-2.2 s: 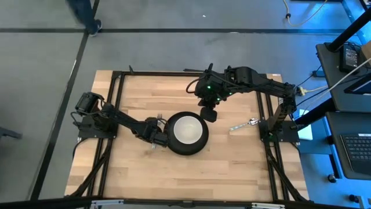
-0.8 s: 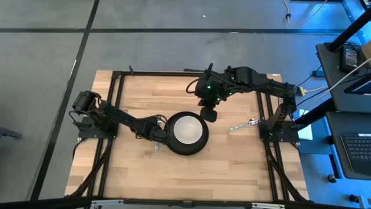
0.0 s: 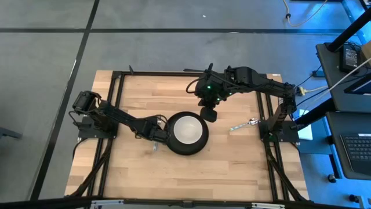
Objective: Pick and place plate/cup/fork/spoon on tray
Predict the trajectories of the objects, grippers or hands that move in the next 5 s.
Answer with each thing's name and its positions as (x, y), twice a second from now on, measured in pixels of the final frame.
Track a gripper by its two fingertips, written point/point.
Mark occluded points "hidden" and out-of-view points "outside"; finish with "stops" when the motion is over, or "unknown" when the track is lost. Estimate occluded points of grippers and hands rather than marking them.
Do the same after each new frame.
robot's left gripper: (156, 134)/(158, 134) (162, 135)/(164, 135) (160, 108)/(162, 109) (148, 73)/(149, 73) (146, 67)/(147, 68) (145, 67)/(146, 67) (146, 67)/(146, 67) (154, 65)/(155, 66) (161, 67)/(162, 68) stops
robot's right gripper: (199, 106)/(199, 105) (199, 106)/(199, 105) (209, 112)/(209, 112) (212, 112)/(212, 111) (212, 113)/(212, 113) (224, 102)/(225, 101) (255, 91)/(255, 91) (259, 111)/(259, 111) (238, 113)/(238, 112) (238, 111)/(238, 110) (245, 124)/(245, 123)

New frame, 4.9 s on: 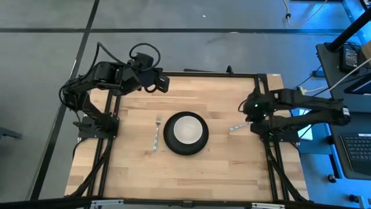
robot's right gripper: (246, 121)/(246, 120) (244, 126)/(244, 125) (243, 124)/(244, 121) (243, 129)/(244, 124) (245, 127)/(245, 122) (244, 122)/(244, 117) (236, 113)/(237, 109) (233, 127)/(235, 124) (232, 126)/(233, 122) (234, 116)/(234, 112) (246, 123)/(247, 119)

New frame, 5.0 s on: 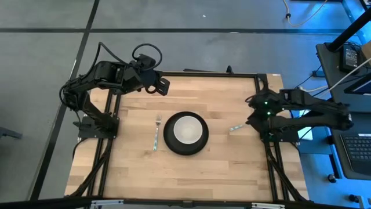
spoon with light blue handle: (245, 124) (245, 124) (245, 124) (245, 124) (245, 124) (245, 124) (245, 124) (245, 124) (245, 128) (242, 129) (229, 120)
robot's right gripper: (246, 123)/(247, 119) (249, 128)/(251, 124) (246, 128)/(247, 123) (238, 129)/(239, 124) (237, 130)/(239, 125) (236, 128)/(238, 123) (238, 130)/(239, 125) (236, 130)/(237, 125) (235, 128)/(235, 126) (233, 127)/(233, 126) (219, 118)/(219, 117)

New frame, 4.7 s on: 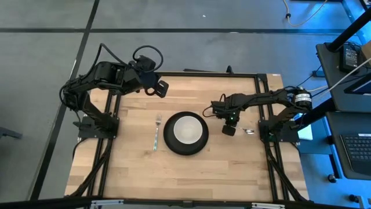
spoon with light blue handle: (240, 128) (219, 116) (192, 105) (189, 113) (185, 122) (187, 124) (187, 126) (186, 127) stops
robot's left gripper: (161, 75)/(161, 75) (160, 75)/(161, 75) (151, 71)/(152, 71) stops
robot's right gripper: (230, 125)/(231, 124) (211, 110)/(211, 109) (187, 100)/(187, 99) (177, 110)/(178, 109) (174, 121)/(174, 120) (180, 121)/(180, 120) (179, 123)/(180, 121) (175, 123)/(176, 121) (175, 125)/(176, 122) (184, 125)/(184, 122) (205, 127)/(205, 126)

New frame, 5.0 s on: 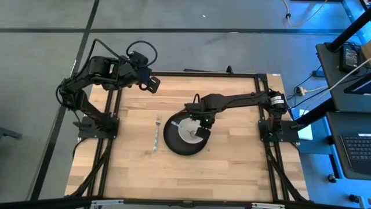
robot's left gripper: (151, 70)/(151, 71) (151, 70)/(151, 71) (151, 70)/(151, 71) (151, 70)/(151, 71) (151, 70)/(151, 71) (150, 74)/(151, 74) (145, 73)/(145, 73) (125, 69)/(126, 69) (114, 64)/(114, 64) (106, 88)/(106, 89) (112, 99)/(111, 100)
robot's right gripper: (205, 127)/(205, 126) (210, 128)/(210, 127) (206, 132)/(206, 132) (201, 133)/(201, 133) (209, 129)/(209, 129) (222, 107)/(222, 106) (252, 94)/(251, 92) (265, 91)/(265, 89) (282, 89)/(281, 87) (298, 82)/(297, 80) (303, 82)/(302, 80)

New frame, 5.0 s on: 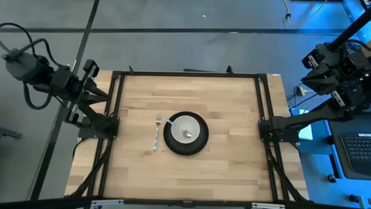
robot's left gripper: (112, 99)/(111, 100) (117, 80)/(117, 81) (128, 89)/(128, 90) (113, 105)/(112, 106) (111, 124)/(110, 124) (131, 133)/(130, 134) (136, 118)/(136, 119) (135, 105)/(135, 105) (136, 102)/(136, 102) (137, 103)/(137, 104) (137, 108)/(137, 109)
robot's right gripper: (303, 82)/(302, 80) (294, 85)/(293, 83) (288, 90)/(287, 88) (280, 101)/(279, 99) (280, 100)/(279, 99) (271, 101)/(270, 99) (273, 101)/(271, 99) (271, 103)/(270, 102) (274, 106)/(273, 104) (263, 113)/(262, 112) (253, 119)/(252, 117)

